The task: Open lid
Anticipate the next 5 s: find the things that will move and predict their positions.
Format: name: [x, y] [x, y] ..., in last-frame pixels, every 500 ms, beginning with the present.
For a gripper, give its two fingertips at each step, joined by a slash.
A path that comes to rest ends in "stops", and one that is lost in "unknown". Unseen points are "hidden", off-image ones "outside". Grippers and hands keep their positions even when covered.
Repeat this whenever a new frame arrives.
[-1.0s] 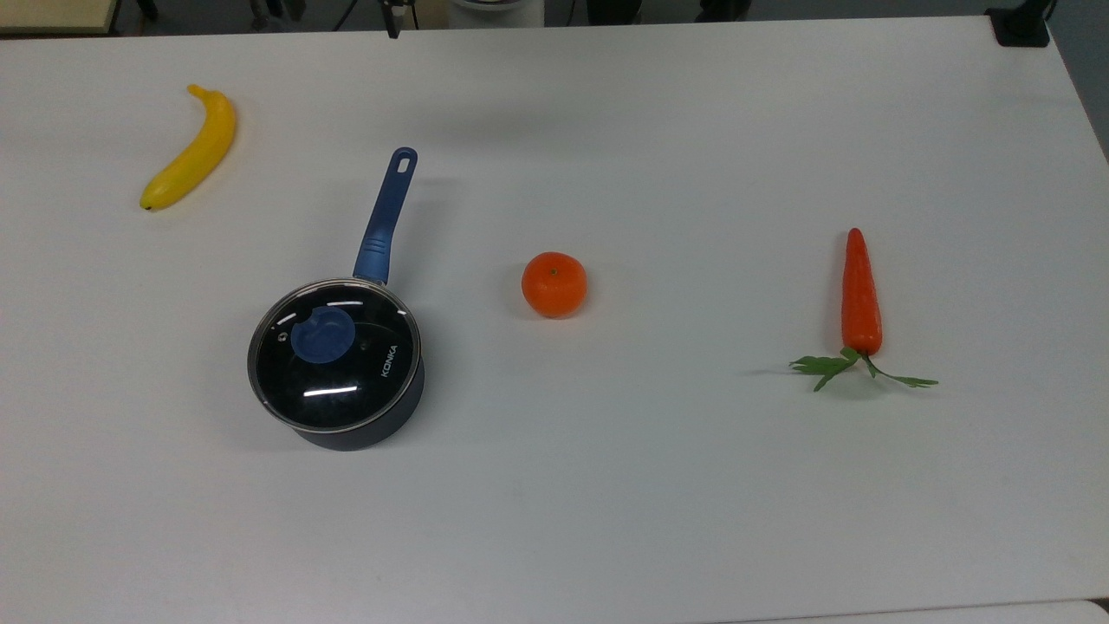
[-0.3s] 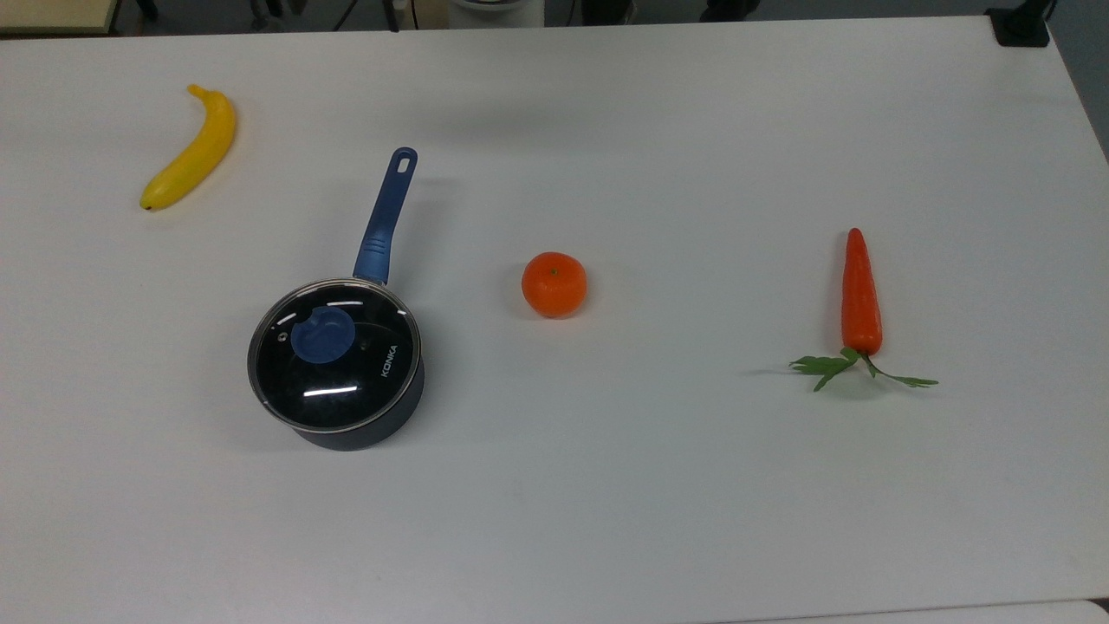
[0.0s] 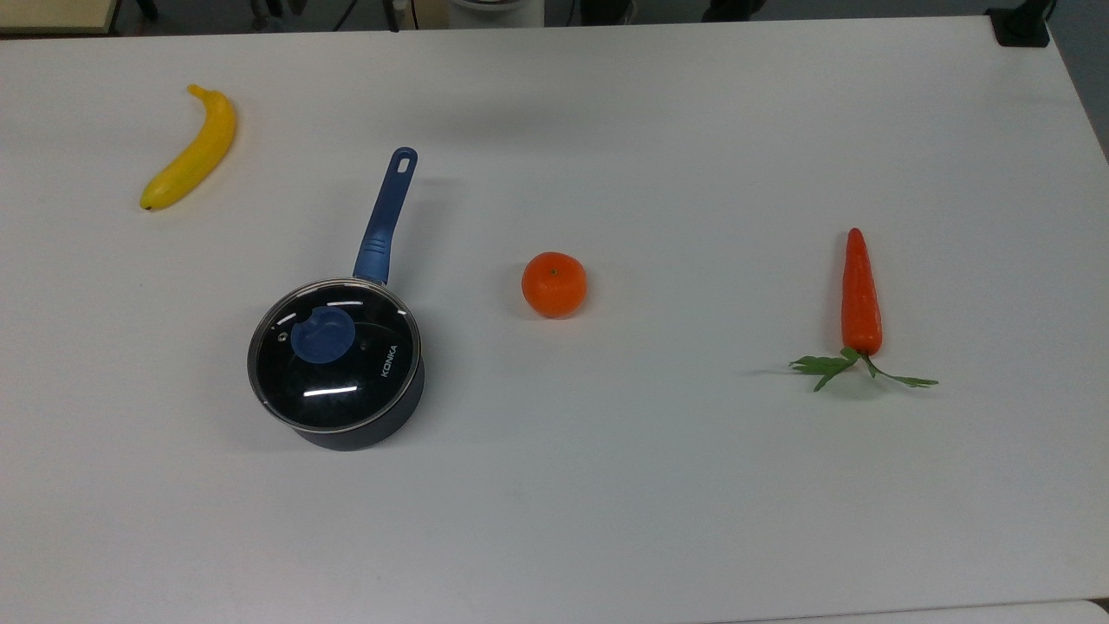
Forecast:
glass lid with blue knob: [333, 354] [333, 354] [333, 354] [333, 354] [333, 354] [333, 354] [333, 354] [334, 355] [333, 356] [310, 336] [260, 294]
gripper: [303, 9]/[392, 24] [303, 8]/[393, 24] [286, 19]/[375, 38] [242, 126]/[310, 169] [238, 255]/[291, 307] [268, 289]/[321, 339] [297, 314]/[353, 361] [304, 319]/[362, 364] [311, 331]/[348, 361] [295, 327]/[332, 357] [237, 264]/[274, 295]

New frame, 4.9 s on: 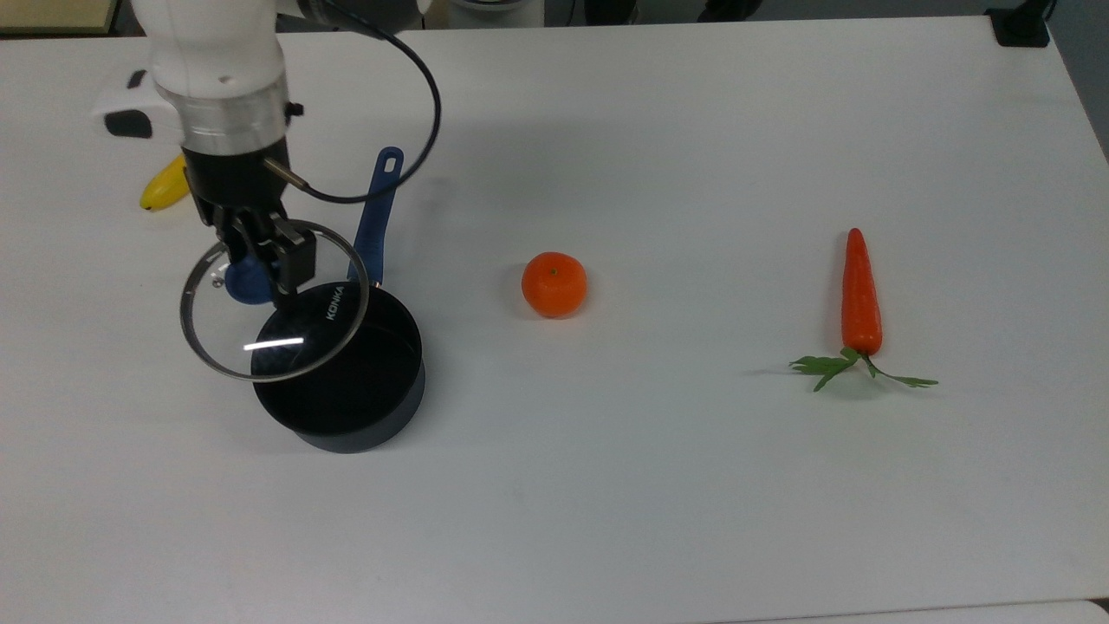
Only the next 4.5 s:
glass lid with blue knob: [274, 300] [152, 245] [128, 243] [145, 270] [166, 298] [179, 305] stops
gripper: [247, 270]/[284, 302] [118, 214]/[151, 244] [96, 212]/[127, 240] [125, 244]/[154, 271] [146, 275]/[174, 303] [155, 279]/[184, 308] [146, 268]/[189, 311] [122, 233]/[170, 277] [277, 120]/[352, 152] outside/[483, 1]

